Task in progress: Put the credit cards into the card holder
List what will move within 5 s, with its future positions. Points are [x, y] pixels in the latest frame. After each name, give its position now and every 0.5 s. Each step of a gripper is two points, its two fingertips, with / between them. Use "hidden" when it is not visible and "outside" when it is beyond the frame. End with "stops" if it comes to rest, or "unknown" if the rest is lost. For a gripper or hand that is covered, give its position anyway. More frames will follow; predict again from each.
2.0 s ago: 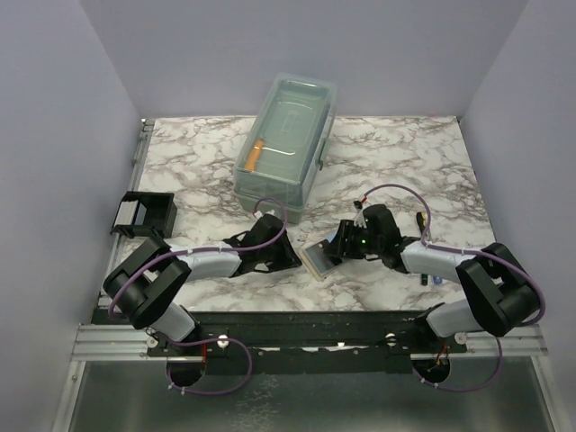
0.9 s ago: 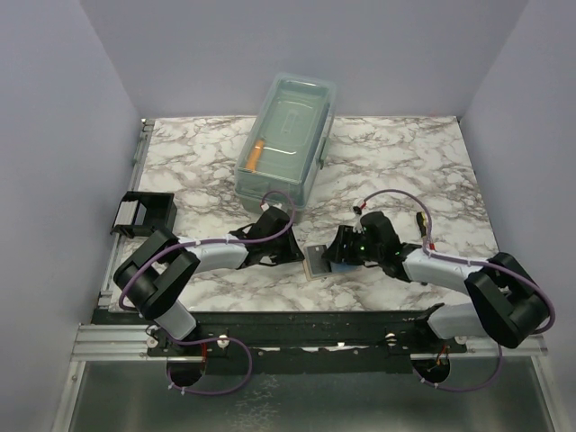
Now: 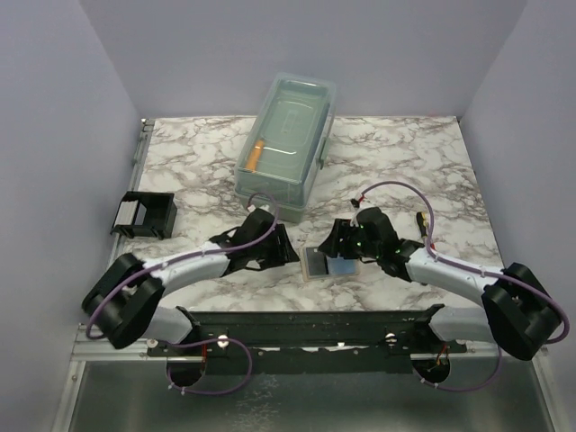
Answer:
black divided card tray: [145, 214] [145, 214] [145, 214] [145, 214] [141, 211] [139, 209] [139, 209] [139, 210] [143, 210] [159, 206] [169, 203]
robot's left gripper: [285, 262]/[298, 258] [191, 211]/[217, 196] [116, 207]/[145, 200] [118, 214]/[142, 214] [121, 213]/[134, 214] [124, 210]/[127, 210] [129, 210]/[131, 210] [140, 210]/[141, 210] [156, 209]/[156, 209] [183, 194]/[183, 194] [182, 187]/[182, 187]
robot's right gripper: [320, 248]/[334, 248] [316, 253]/[330, 251] [311, 254]/[323, 249] stops

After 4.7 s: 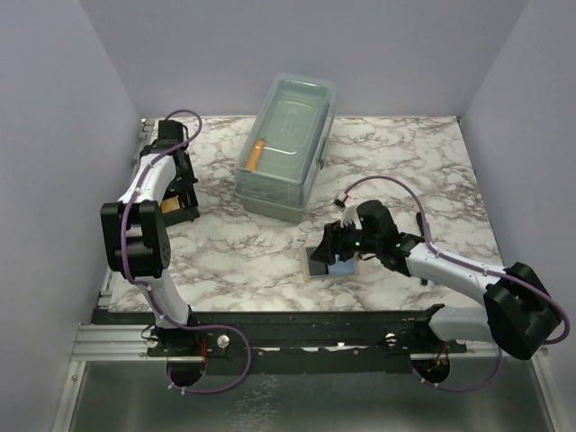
robot's left gripper: [187, 190]/[187, 190] [176, 179]/[176, 179] [167, 175]/[167, 175] [173, 185]/[173, 185] [178, 182]/[178, 182] [179, 187]/[179, 187] [180, 190]/[181, 190] [177, 189]/[184, 187] [175, 196]/[191, 191] [173, 201]/[192, 194] [150, 185]/[178, 175]
robot's right gripper: [311, 256]/[323, 251] [316, 253]/[328, 249] [318, 252]/[329, 249] [318, 253]/[329, 250] [317, 254]/[328, 252] [317, 254]/[327, 252] [316, 255]/[327, 252] [316, 256]/[327, 254] [316, 256]/[327, 254] [318, 256]/[329, 254] [331, 211]/[349, 211]

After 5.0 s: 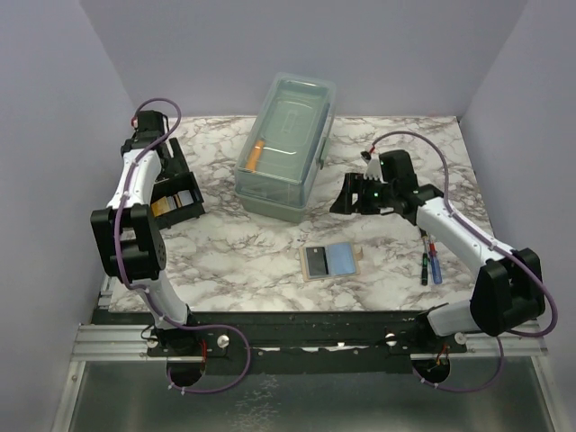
robot's left gripper: [150, 185]/[178, 175] [160, 211]/[179, 205] [162, 209]/[169, 207] [159, 210]/[164, 209] [147, 209]/[156, 206] [151, 214]/[165, 210] [145, 212]/[152, 210] [139, 213]/[146, 211] [149, 209]/[149, 209] [164, 198]/[164, 198] [177, 190]/[177, 190]
robot's right gripper: [331, 210]/[349, 210] [343, 202]/[363, 202] [343, 206]/[363, 205] [343, 206]/[363, 205] [342, 211]/[362, 210] [342, 211]/[362, 210] [342, 211]/[361, 210] [342, 212]/[362, 212] [343, 220]/[361, 220] [340, 226]/[356, 225] [337, 225]/[351, 224]

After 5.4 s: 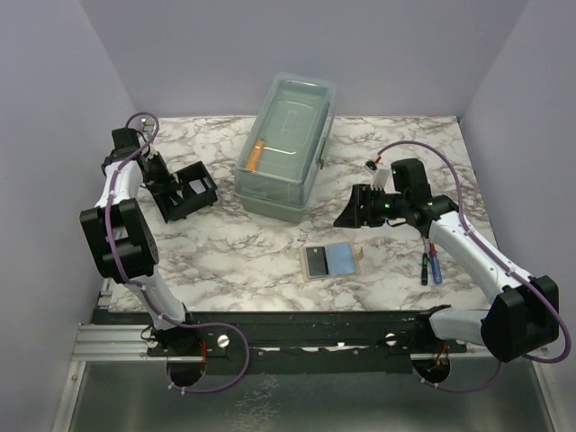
robot's left gripper: [180, 187]/[180, 187] [181, 194]/[184, 193] [181, 192]/[181, 192] [180, 191]/[181, 190] [180, 191]/[181, 190] [175, 188]/[184, 182] [184, 163]/[201, 157] [188, 183]/[208, 178] [193, 180]/[197, 179] [190, 178]/[190, 178] [180, 162]/[180, 162]

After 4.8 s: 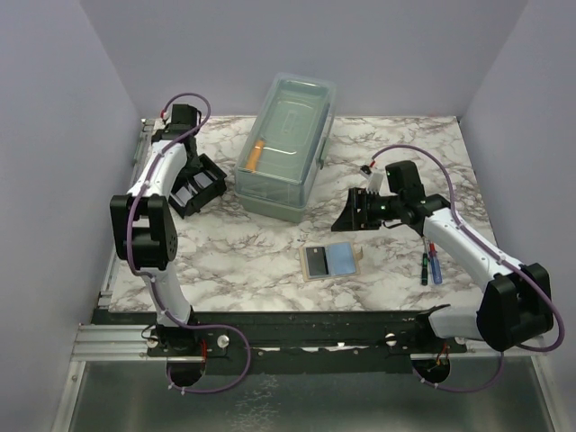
black credit card: hidden hidden hidden [319, 265] [319, 260] [323, 262] [325, 263] [325, 261] [325, 259] [329, 261] [330, 263]
robot's left gripper: [185, 174]/[185, 174] [197, 163]/[197, 163] [276, 235]/[276, 235] [319, 255]/[319, 255] [320, 252]/[320, 252] [321, 255]/[321, 255] [323, 254]/[323, 254] [322, 251]/[322, 251] [322, 249]/[322, 249] [326, 253]/[331, 251] [315, 255]/[335, 249]
robot's right gripper: [333, 228]/[346, 227] [333, 227]/[347, 227] [334, 245]/[346, 247] [343, 251]/[354, 254] [348, 252]/[353, 253] stops

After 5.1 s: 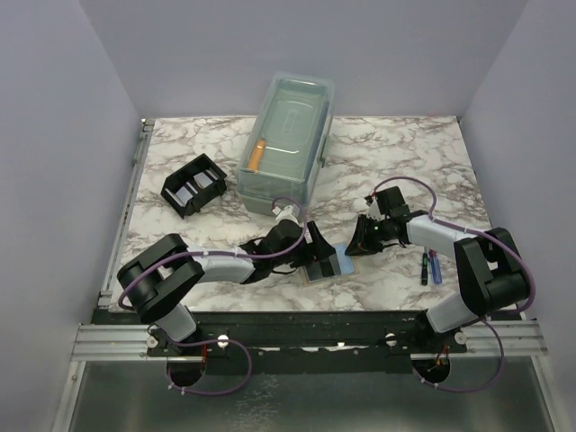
black credit card: [330, 263] [337, 263] [337, 264] [337, 264] [337, 264] [337, 264] [336, 263] [334, 263] [333, 263] [323, 264] [312, 266]
robot's left gripper: [314, 257]/[334, 251] [328, 262]/[346, 256] [327, 264]/[345, 259] [335, 264]/[337, 263] [332, 267]/[332, 267] [329, 268]/[329, 268] [329, 268]/[329, 268] [325, 269]/[328, 268] [315, 263]/[321, 262] [280, 240]/[296, 237] [195, 206]/[219, 187]
robot's right gripper: [346, 253]/[349, 253] [346, 253]/[349, 253] [350, 253]/[356, 255] [347, 251]/[351, 252] [342, 259]/[347, 261] [341, 260]/[348, 262] [340, 262]/[344, 264] [334, 263]/[339, 265] [329, 265]/[334, 268] [307, 274]/[315, 276] [325, 236]/[339, 238]

